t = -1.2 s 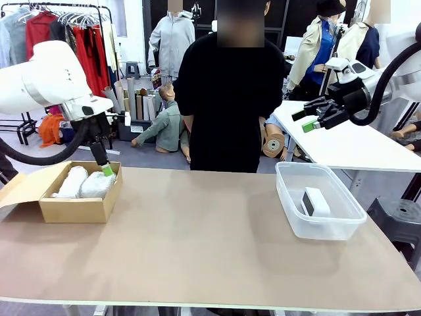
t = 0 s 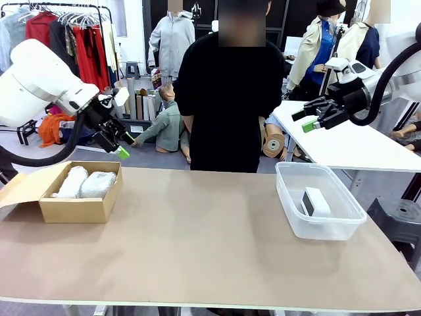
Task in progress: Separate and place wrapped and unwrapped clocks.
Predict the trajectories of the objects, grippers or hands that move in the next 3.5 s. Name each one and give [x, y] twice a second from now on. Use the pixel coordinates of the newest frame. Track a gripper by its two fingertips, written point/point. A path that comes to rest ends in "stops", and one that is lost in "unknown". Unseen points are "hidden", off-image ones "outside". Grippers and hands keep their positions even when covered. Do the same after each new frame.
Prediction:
robot's left gripper: [126, 156]/[132, 142] [124, 143]/[131, 129] [124, 134]/[129, 122] stops

